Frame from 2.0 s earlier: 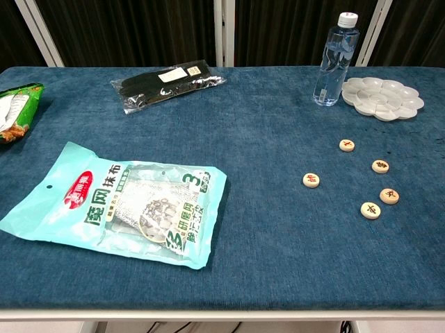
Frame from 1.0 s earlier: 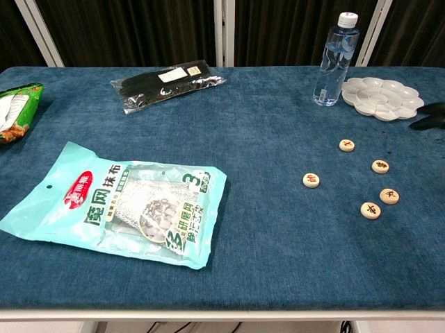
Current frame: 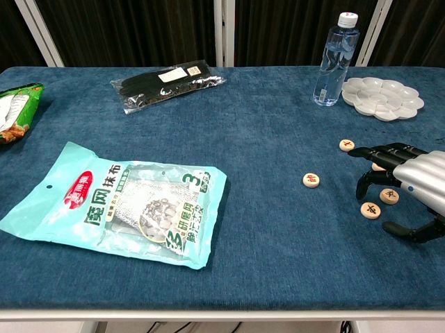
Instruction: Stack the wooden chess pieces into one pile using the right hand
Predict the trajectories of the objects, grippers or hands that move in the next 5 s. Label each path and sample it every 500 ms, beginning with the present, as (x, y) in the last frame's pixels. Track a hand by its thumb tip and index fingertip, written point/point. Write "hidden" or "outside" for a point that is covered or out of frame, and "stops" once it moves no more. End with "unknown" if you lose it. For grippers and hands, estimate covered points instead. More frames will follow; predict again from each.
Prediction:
wooden chess piece with black character: (371, 210) (372, 212) (386, 197) (400, 186) (398, 189) (396, 191) (393, 192) stops
right robot hand: (384, 225)/(359, 198) (380, 222)/(362, 205) (393, 206)/(377, 190) (406, 196)/(391, 180) (403, 199)/(389, 184) (400, 200)/(387, 185) (400, 201)/(384, 186) (399, 203)/(379, 182) (401, 206)/(380, 184) (402, 207)/(381, 185) (399, 201)/(379, 179)

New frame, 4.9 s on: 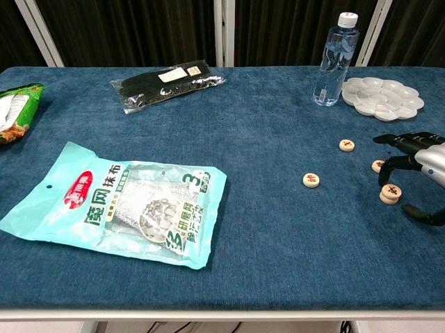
wooden chess piece with red character: (311, 180) (311, 180) (311, 180) (307, 178) (308, 177) (335, 160) (378, 171) (398, 182) (396, 186) stops
right robot hand: (403, 207)/(382, 185) (385, 177)/(364, 152) (330, 182)/(307, 153) (311, 185)/(293, 166) (312, 185)/(302, 171) (338, 170)/(328, 153) (382, 181)/(369, 166) (403, 192)/(388, 178) (400, 195)/(386, 180) (400, 196)/(381, 176) (412, 174)/(383, 139)

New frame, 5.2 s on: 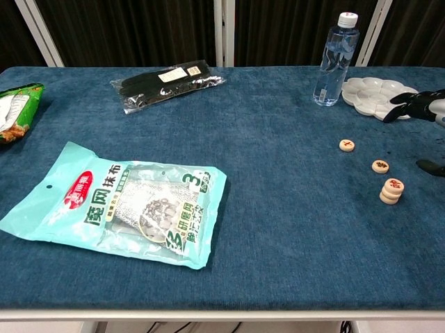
wooden chess piece with black character: (380, 166) (380, 166) (380, 166) (381, 166) (387, 159) (398, 158) (401, 180) (394, 182) stops
right robot hand: (418, 163)/(385, 121) (400, 173)/(380, 143) (392, 177)/(375, 155) (386, 175)/(374, 160) (392, 167)/(383, 154) (404, 166)/(393, 151) (407, 187)/(394, 172) (401, 189)/(387, 174) (404, 188)/(390, 173) (405, 190)/(387, 173) (413, 184)/(384, 168)

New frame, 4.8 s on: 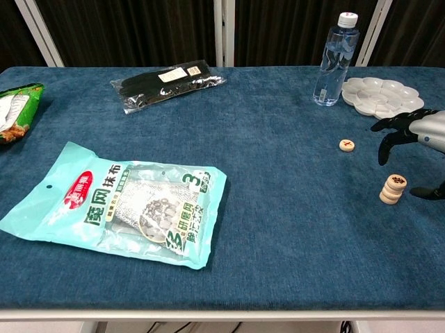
right robot hand: (411, 191)/(382, 164) (415, 175)/(387, 175) (420, 167)/(388, 178) (422, 167)/(392, 178) (424, 165)/(394, 177) (408, 151)/(374, 124) (382, 151)/(352, 114) (362, 153)/(342, 124) (354, 151)/(341, 136) (352, 151)/(342, 141) (352, 151)/(343, 140)

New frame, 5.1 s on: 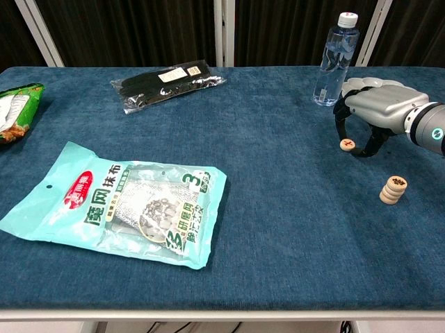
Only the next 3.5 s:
wooden chess piece with red character: (348, 145) (356, 128) (407, 159) (404, 174) (401, 178) stops
right robot hand: (352, 151)/(344, 140) (362, 134)/(352, 122) (414, 166)/(400, 153) (413, 180)/(397, 168) (410, 185)/(395, 171) (409, 185)/(393, 172) (409, 185)/(390, 171) (410, 185)/(387, 170)

